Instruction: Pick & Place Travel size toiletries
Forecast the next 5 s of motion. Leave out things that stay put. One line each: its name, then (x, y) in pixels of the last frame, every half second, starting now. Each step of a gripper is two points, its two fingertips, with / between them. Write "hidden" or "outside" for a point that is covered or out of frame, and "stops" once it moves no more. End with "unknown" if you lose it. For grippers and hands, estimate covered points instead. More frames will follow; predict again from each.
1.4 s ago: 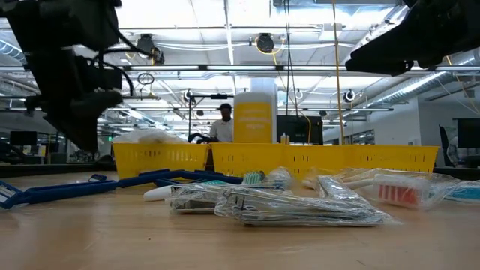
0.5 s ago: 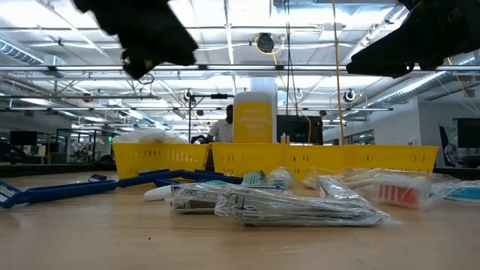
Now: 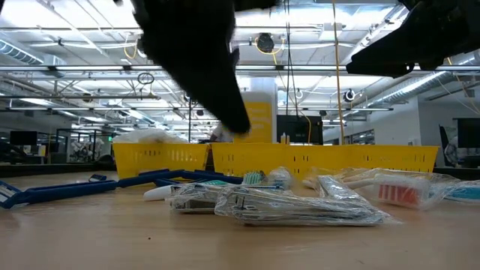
small wrapped nail clipper: (210, 192) (209, 192) (207, 192) (206, 192) (207, 190) (215, 172) (233, 131) (251, 91) (228, 140) (233, 136) hidden
robot's left gripper: (250, 136)/(250, 133) (235, 174)/(237, 174) (216, 192)/(217, 199) (218, 194)/(213, 202) (211, 201)/(208, 203) (235, 153)/(234, 152) (258, 58)/(260, 55) (251, 94)/(254, 93) (228, 143)/(231, 142) (236, 138)/(241, 137) (232, 138)/(247, 136)
robot's right gripper: (351, 63)/(345, 72) (351, 63)/(345, 72) (351, 63)/(345, 72) (351, 63)/(345, 72) (351, 63)/(345, 72) (351, 63)/(345, 72) (351, 63)/(345, 72) (351, 64)/(345, 72) (352, 70)/(346, 77) (350, 75)/(345, 81) (349, 73)/(345, 80)

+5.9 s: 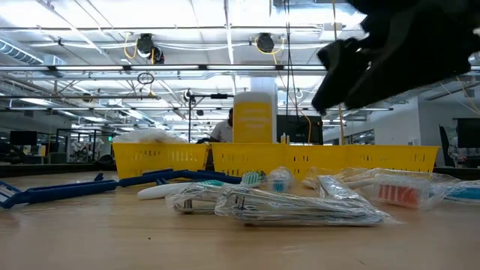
wrapped silver nail clipper: (342, 193) (336, 188) (330, 183) (324, 178) (253, 76) (239, 106) hidden hidden hidden hidden hidden
wrapped silver nail clipper: (302, 208) (302, 208) (302, 208) (302, 208) (302, 208) (302, 208) (302, 208) (306, 207) (309, 206) (312, 205) (313, 170)
robot's left gripper: outside (217, 8)/outside (212, 33)/(214, 16) (213, 33)/(215, 15) (213, 33)/(215, 16) (213, 33)/(215, 15) (213, 34)/(215, 15) (215, 50)/(218, 33) stops
robot's right gripper: (343, 113)/(314, 115) (342, 193)/(308, 182) (350, 213)/(323, 204) (338, 184)/(330, 183) (270, 89)/(268, 91) (250, 114)/(252, 116) (247, 106)/(251, 110) (297, 24)/(278, 45) (367, 197)/(313, 195) (374, 247)/(338, 231) (379, 235)/(357, 227)

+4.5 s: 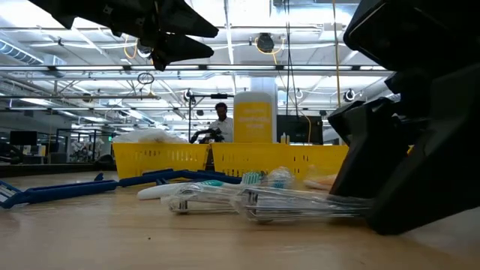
wrapped silver nail clipper: (312, 205) (313, 170) (287, 39) (234, 64) (241, 109) (241, 111) hidden hidden hidden hidden hidden
wrapped silver nail clipper: (232, 200) (232, 200) (232, 200) (232, 200) (232, 200) (232, 200) (232, 200) (232, 200) (232, 201) (236, 205) (243, 165)
robot's right gripper: (374, 247)/(338, 231) (379, 235)/(357, 227) (321, 45)/(307, 57) (246, 80)/(246, 84) (249, 115)/(252, 117) (249, 118)/(253, 119) (245, 115)/(252, 118) (262, 58)/(249, 76) (268, 223)/(252, 210) (275, 239)/(271, 235) (257, 100)/(255, 102)

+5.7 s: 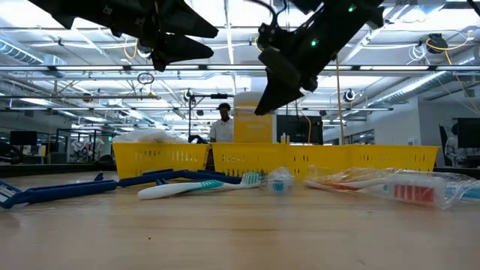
blue disposable razor: (53, 193) (53, 193) (53, 193) (53, 193) (53, 193) (55, 193) (59, 192) (94, 145) hidden (281, 5) (285, 2)
robot's left gripper: (215, 51)/(219, 33) (215, 51)/(219, 33) (215, 51)/(219, 33) (187, 54)/(181, 21) (117, 105)/(126, 83) (28, 206)/(51, 212) outside/(9, 230) (58, 196)/(58, 196) (213, 19)/(213, 18) outside outside
robot's right gripper: (258, 113)/(260, 113) (253, 116)/(259, 117) (245, 66)/(247, 79) outside outside outside outside outside outside outside outside

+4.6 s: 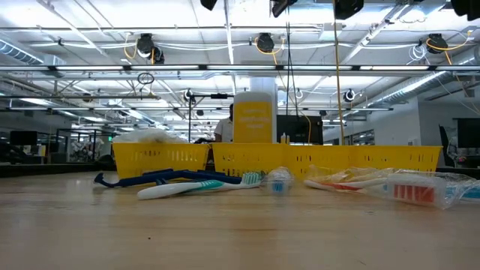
blue disposable razor: (281, 5) (287, 2) (293, 11) (306, 78) (312, 114) hidden hidden hidden hidden hidden hidden
blue disposable razor: (140, 179) (140, 179) (140, 179) (140, 179) (140, 179) (140, 179) (141, 179) (149, 174) (154, 174) (143, 186) (128, 196)
robot's left gripper: outside outside outside (247, 29)/(270, 6) (187, 39)/(205, 28) (194, 49)/(211, 41) (171, 83)/(186, 75) (114, 181)/(124, 189) (119, 204)/(130, 209) (112, 193)/(113, 189) (135, 179)/(125, 179)
robot's right gripper: outside outside outside (297, 83)/(298, 83) (311, 118)/(314, 118) (300, 81)/(303, 92) (313, 35)/(301, 58) (313, 35)/(302, 58) (312, 38)/(302, 59) stops

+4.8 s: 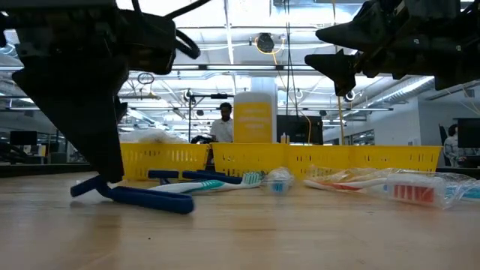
blue disposable razor: (131, 197) (125, 196) (119, 195) (124, 181) (171, 117) (218, 53) (258, 4) (274, 17) (290, 30) (303, 59) (311, 113)
white and teal toothbrush: (199, 187) (203, 186) (206, 186) (209, 186) stops
robot's left gripper: (126, 183)/(125, 179) (145, 173)/(120, 179) (140, 210)/(111, 224) (112, 222)/(111, 223) (162, 58)/(161, 57) outside outside outside outside outside (242, 36)/(262, 14)
robot's right gripper: (312, 40)/(302, 61) (312, 40)/(302, 62) (312, 40)/(302, 62) (312, 40)/(302, 62) (313, 40)/(302, 62) outside/(298, 6) outside outside outside (293, 74)/(293, 74) (303, 105)/(305, 104)

